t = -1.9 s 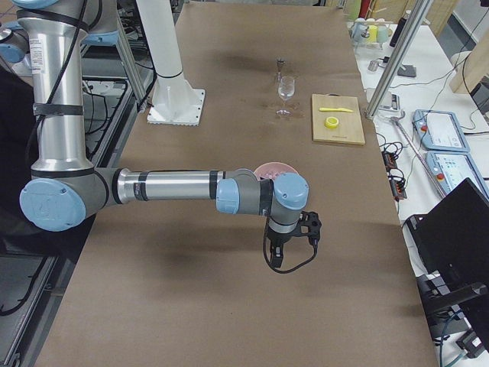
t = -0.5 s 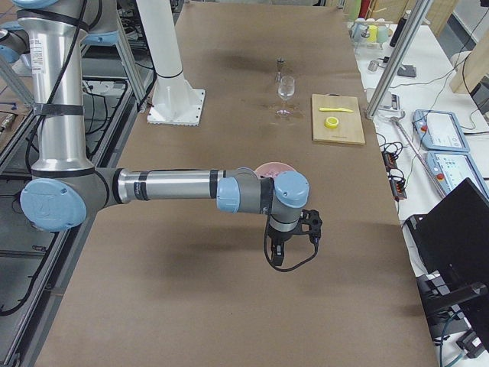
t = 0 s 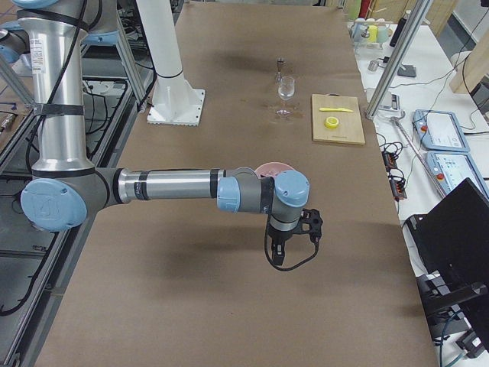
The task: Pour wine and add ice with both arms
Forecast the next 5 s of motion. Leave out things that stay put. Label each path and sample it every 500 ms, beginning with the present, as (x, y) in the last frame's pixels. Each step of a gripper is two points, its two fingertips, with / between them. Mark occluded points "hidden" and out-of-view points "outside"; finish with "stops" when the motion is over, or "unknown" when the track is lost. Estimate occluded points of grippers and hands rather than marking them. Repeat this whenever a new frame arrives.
robot's left gripper: outside outside outside outside (293, 0)/(293, 6) (281, 19)/(284, 26) (267, 40)/(270, 48) (260, 51)/(263, 59) (259, 59)/(263, 67) (264, 61)/(268, 70) (267, 65)/(271, 75)

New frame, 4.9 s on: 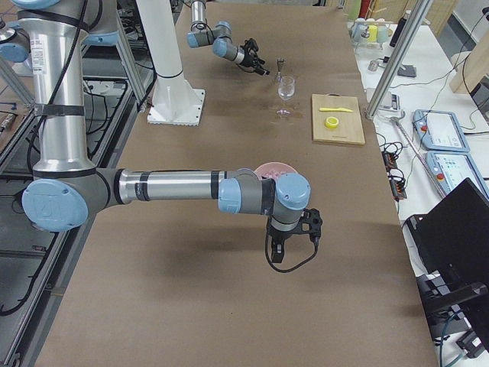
steel jigger: (280, 70) (280, 70) (280, 70) (280, 70) (280, 70) (280, 70) (280, 70) (280, 70) (280, 67) (281, 61) (282, 56)
robot's left gripper: (266, 65)/(270, 74) (270, 65)/(274, 75) (276, 65)/(281, 75) (280, 67)/(285, 77) (282, 69)/(286, 77) (284, 67)/(288, 74) (284, 67)/(287, 74) (284, 68)/(287, 74) (284, 70)/(286, 73) (286, 66)/(287, 68) (287, 58)/(288, 61)

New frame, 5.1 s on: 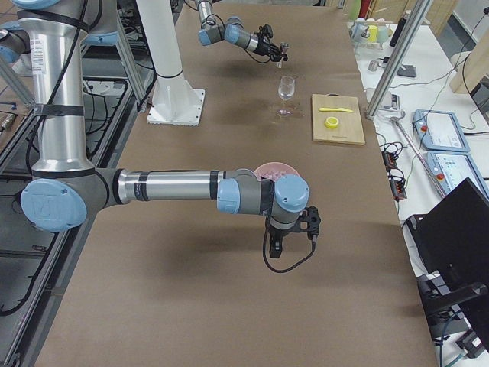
robot's left gripper: (288, 58)/(288, 61) (290, 58)/(290, 60) (292, 56)/(292, 59) (292, 58)/(291, 60) (290, 60)/(289, 63) (291, 63)/(289, 66) (288, 67)/(287, 70) (286, 67)/(285, 70) (282, 69)/(281, 73) stops

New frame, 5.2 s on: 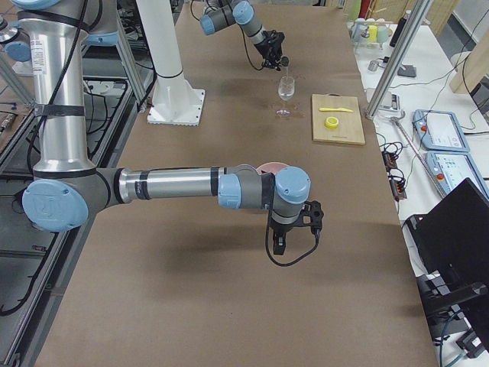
steel jigger: (281, 62) (281, 60) (281, 58) (283, 57) (285, 57) (287, 56) (288, 56) (288, 55) (289, 55) (288, 48) (297, 39)
robot's left gripper: (283, 68)/(280, 71) (282, 66)/(280, 69) (283, 61)/(280, 64) (285, 57)/(282, 60) (288, 53)/(285, 57) (290, 54)/(287, 58) (292, 53)/(288, 57) (291, 53)/(288, 57) (291, 53)/(288, 57) (291, 50)/(289, 54) (300, 43)/(297, 47)

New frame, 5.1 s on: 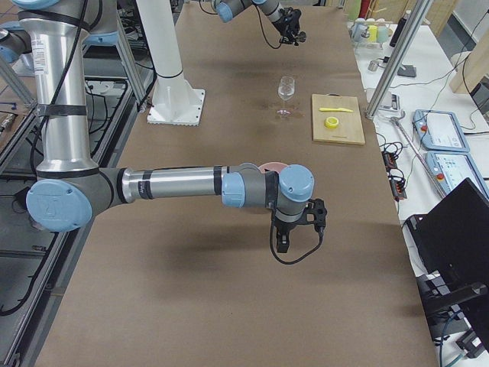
steel jigger: (298, 37) (299, 33) (297, 30) (294, 27) (293, 25) (294, 25) (292, 27) (289, 32) (287, 39) (286, 45) (286, 50)
robot's left gripper: (300, 43)/(298, 46) (304, 38)/(302, 42) (300, 34)/(299, 37) (297, 34)/(297, 36) (299, 28)/(299, 30) (300, 28)/(301, 29) (297, 32)/(298, 33) (297, 34)/(298, 35) (295, 42)/(296, 43) (292, 48)/(293, 51) (292, 53)/(293, 55)

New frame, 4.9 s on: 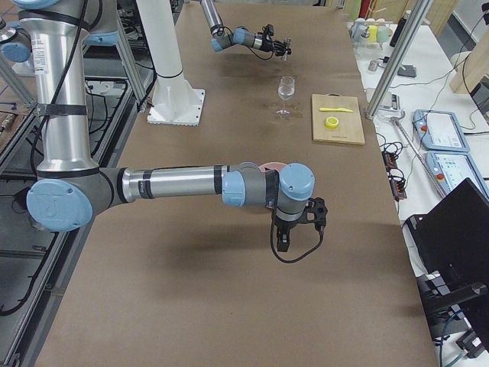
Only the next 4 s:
robot's left gripper: (292, 53)/(293, 55) (292, 55)/(292, 57) (291, 56)/(291, 58) (290, 57)/(291, 59) (290, 57)/(291, 60) (290, 57)/(291, 60) (288, 54)/(289, 61) (284, 50)/(285, 58) (278, 48)/(278, 55)

